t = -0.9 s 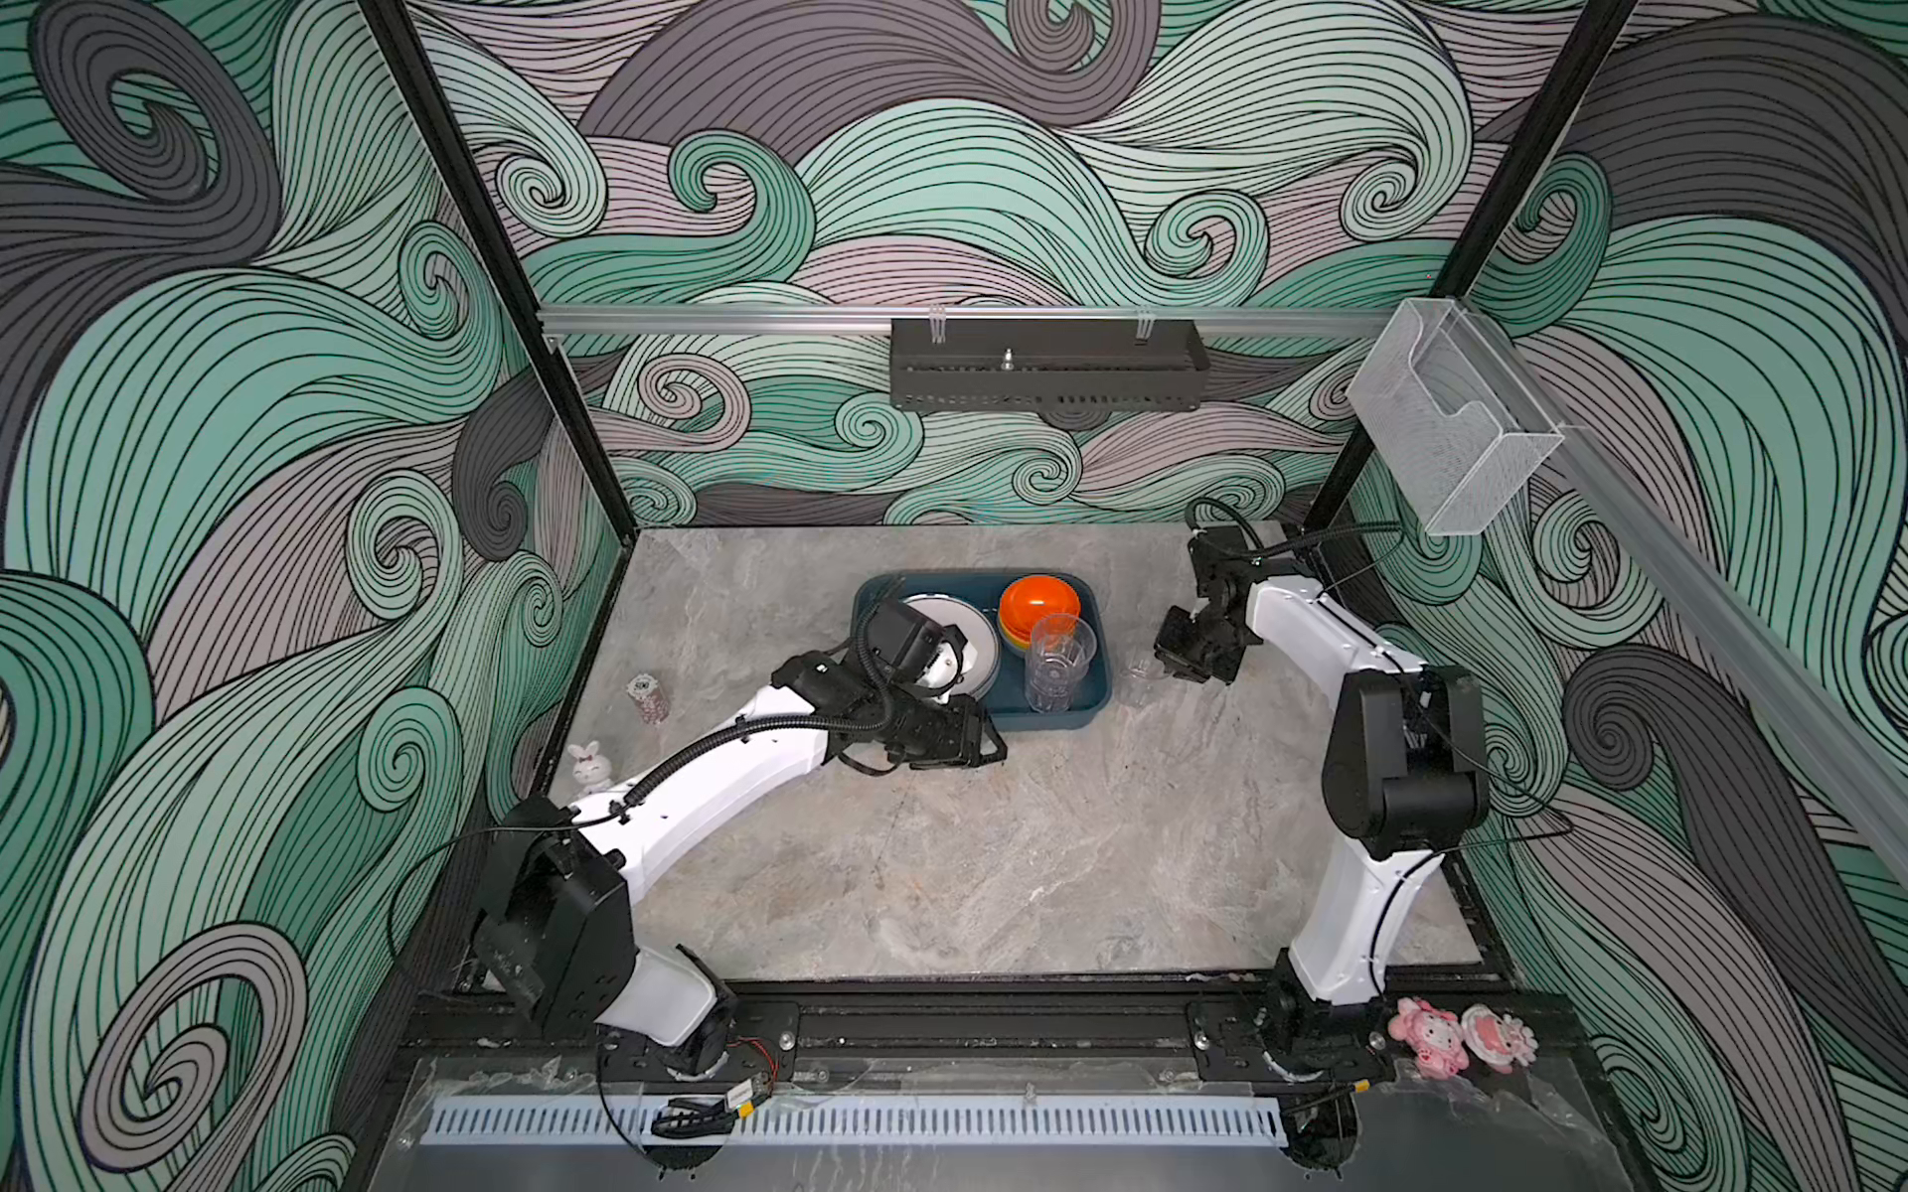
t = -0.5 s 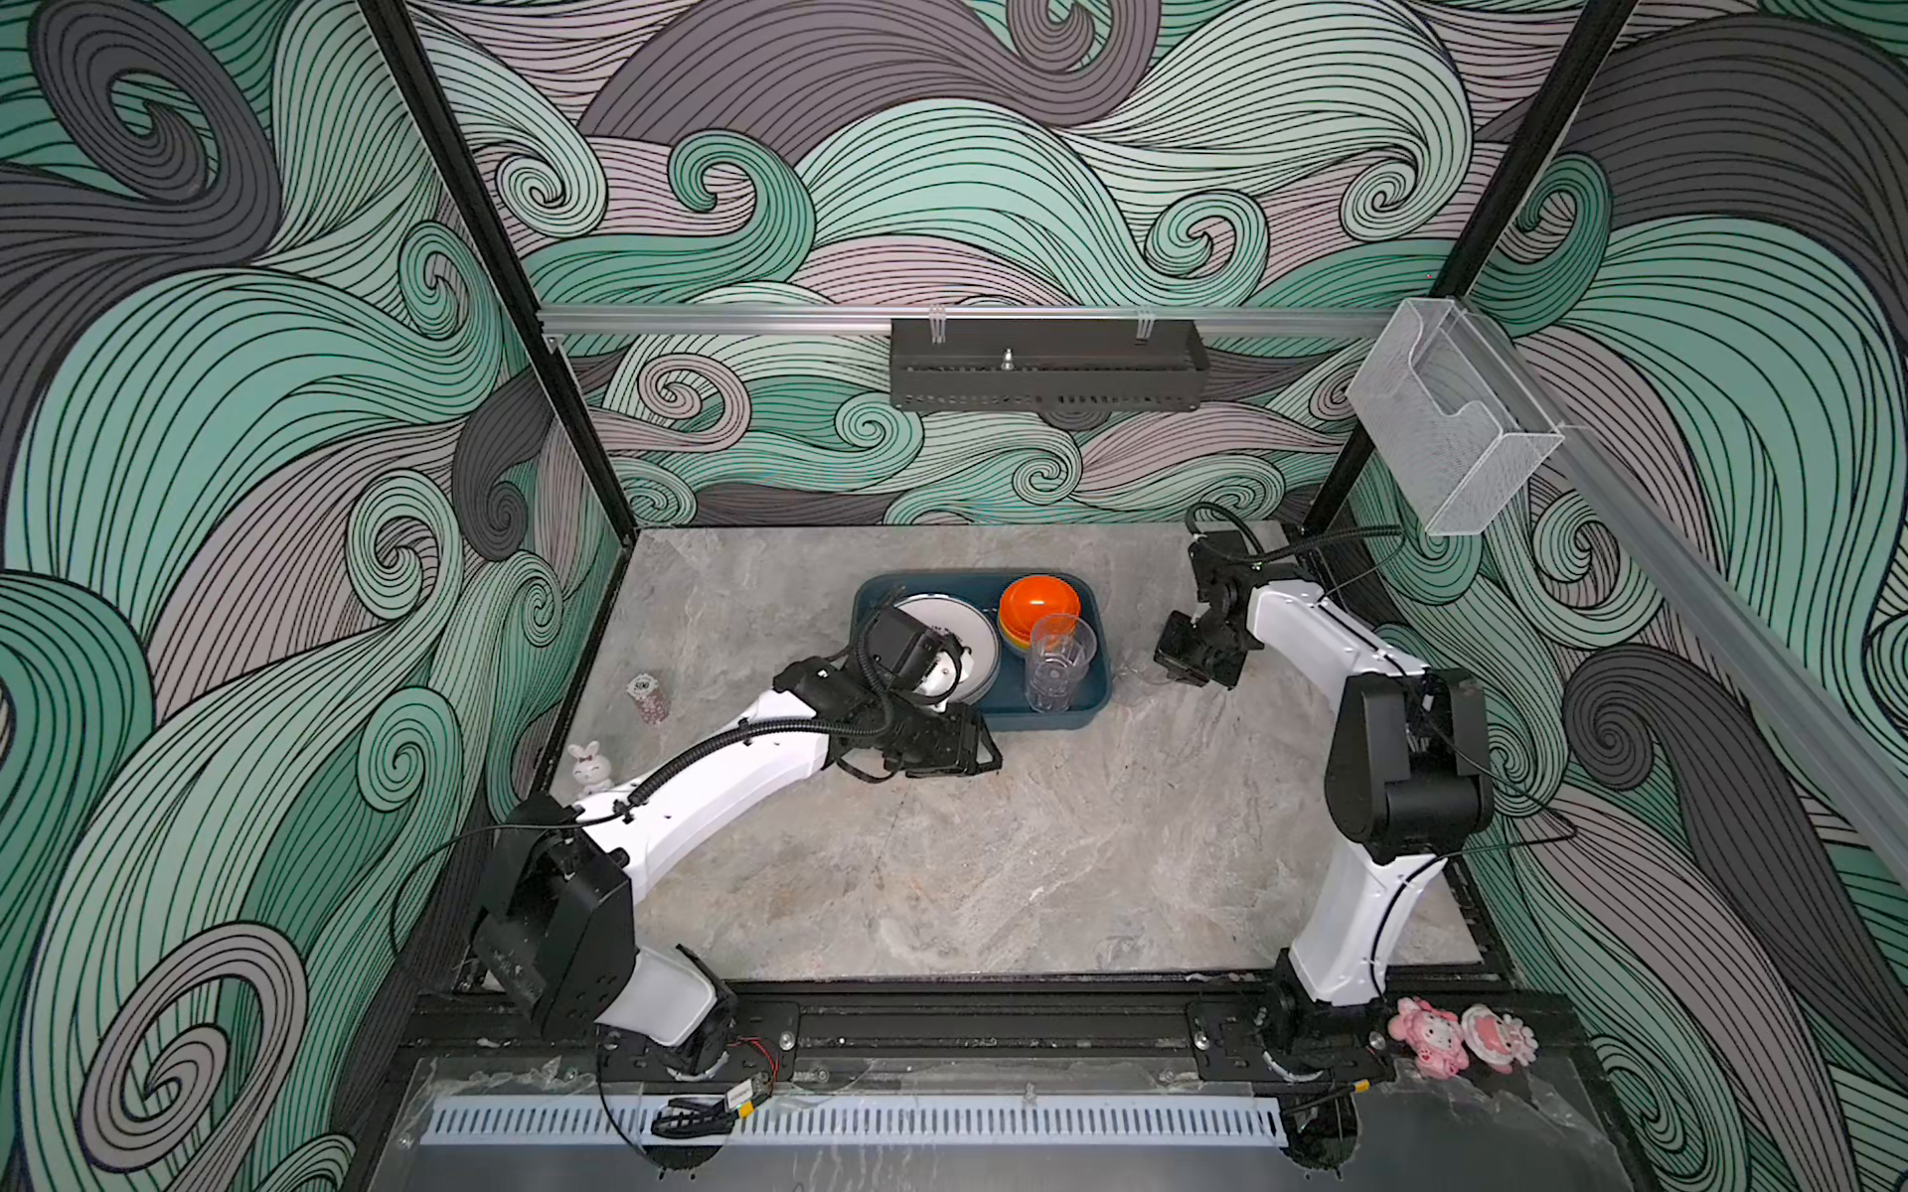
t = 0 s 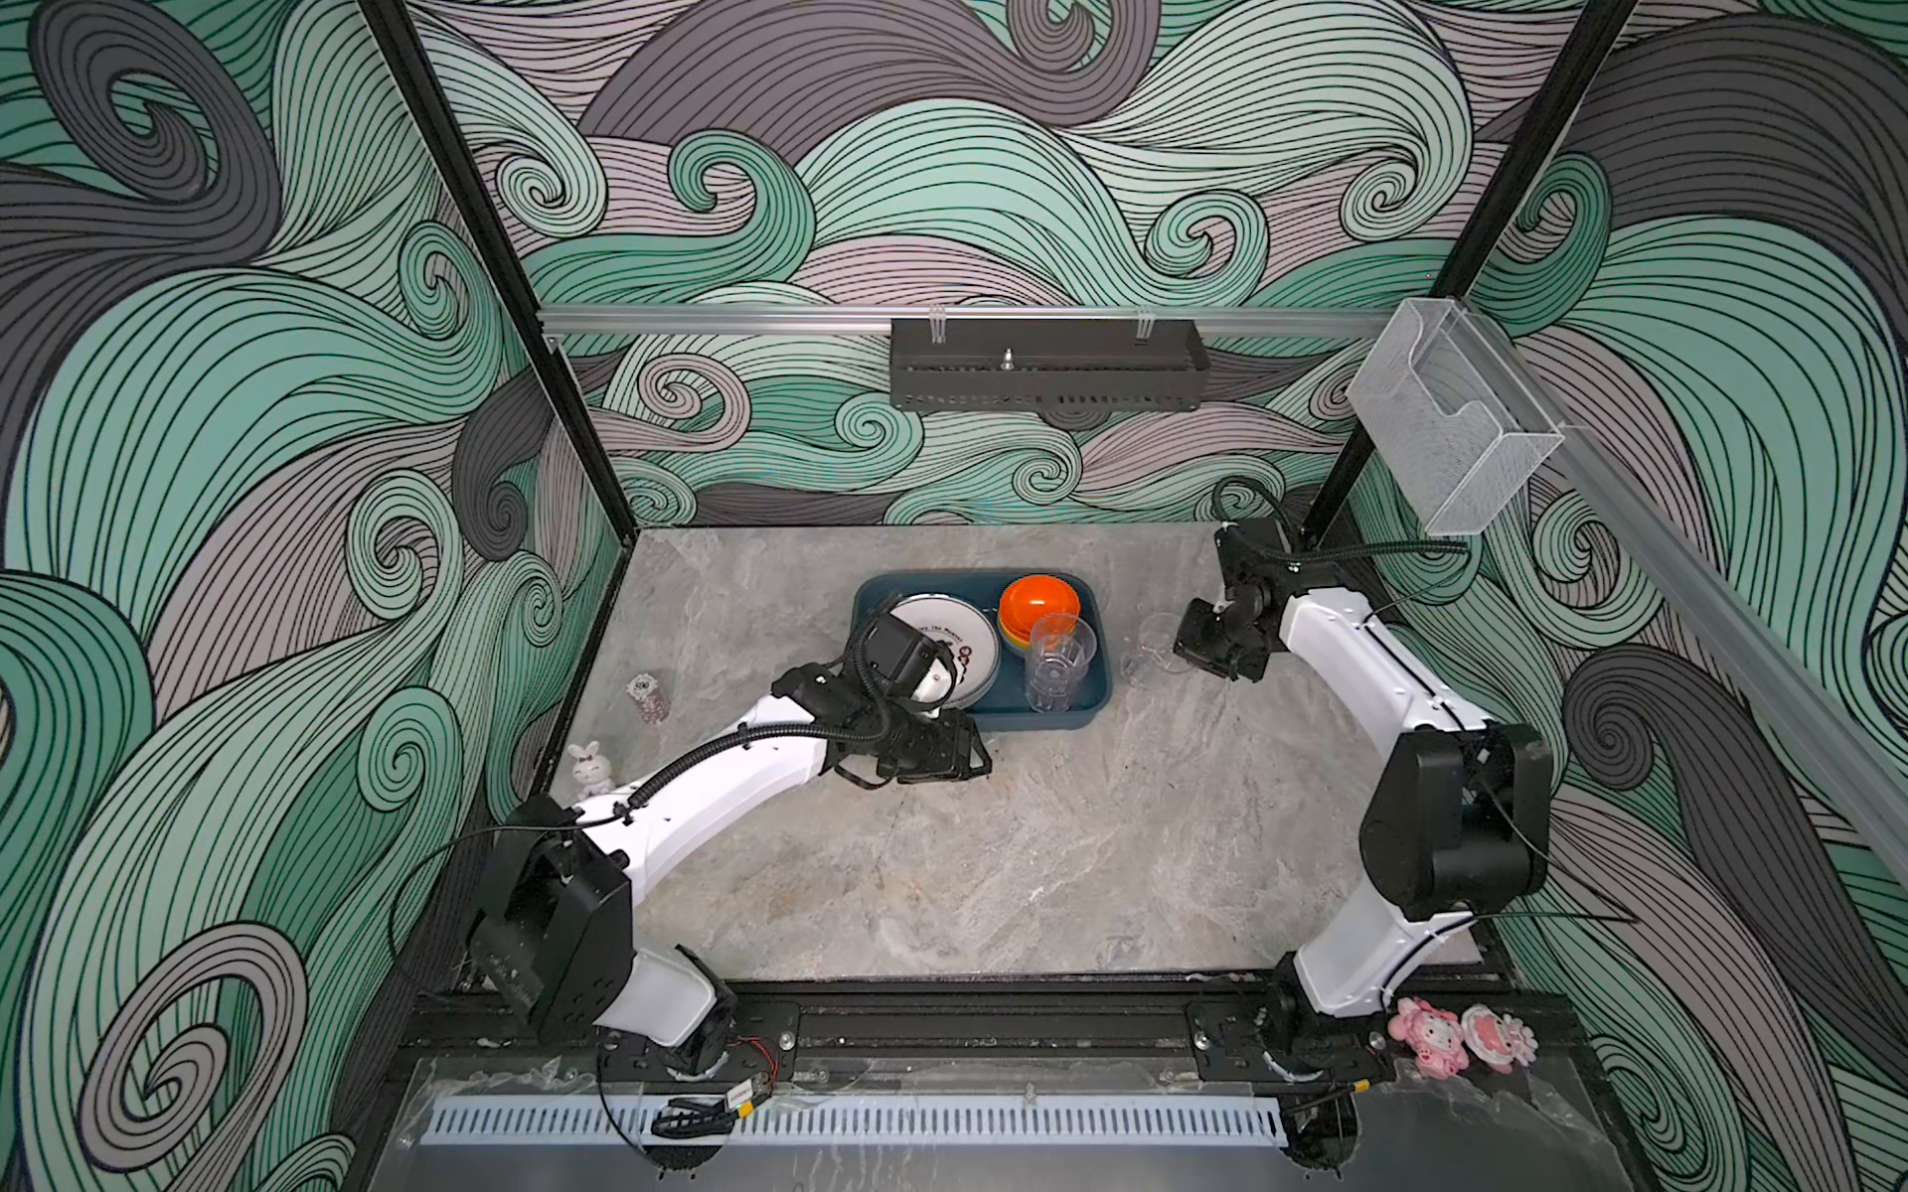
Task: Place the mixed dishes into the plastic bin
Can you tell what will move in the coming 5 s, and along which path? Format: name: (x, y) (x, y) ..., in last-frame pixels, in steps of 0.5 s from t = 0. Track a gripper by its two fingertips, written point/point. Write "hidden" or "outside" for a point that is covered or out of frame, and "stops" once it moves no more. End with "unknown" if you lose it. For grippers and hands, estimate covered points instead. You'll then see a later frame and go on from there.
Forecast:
clear plastic cup: (1148, 653) (1133, 636) (1118, 620) (1103, 616) (1088, 620) (1073, 624) stops
robot's left gripper: (957, 766)/(989, 764) (945, 764)/(976, 761) (935, 763)/(966, 759) (929, 766)/(959, 760) (924, 770)/(954, 764) (922, 768)/(952, 762) (917, 769)/(947, 763) (916, 767)/(946, 761) (909, 758)/(939, 751) (853, 738)/(917, 721) (737, 681)/(816, 662)
robot's right gripper: (1192, 660)/(1194, 660) (1185, 641)/(1187, 642) (1165, 624)/(1166, 624) (1127, 612)/(1129, 613) (1112, 622)/(1114, 623) (1106, 629)/(1108, 630) (1101, 629)/(1104, 629) (1087, 628)/(1101, 631) (1093, 611)/(1119, 616) (1093, 600)/(1154, 609) (1154, 632)/(1232, 643)

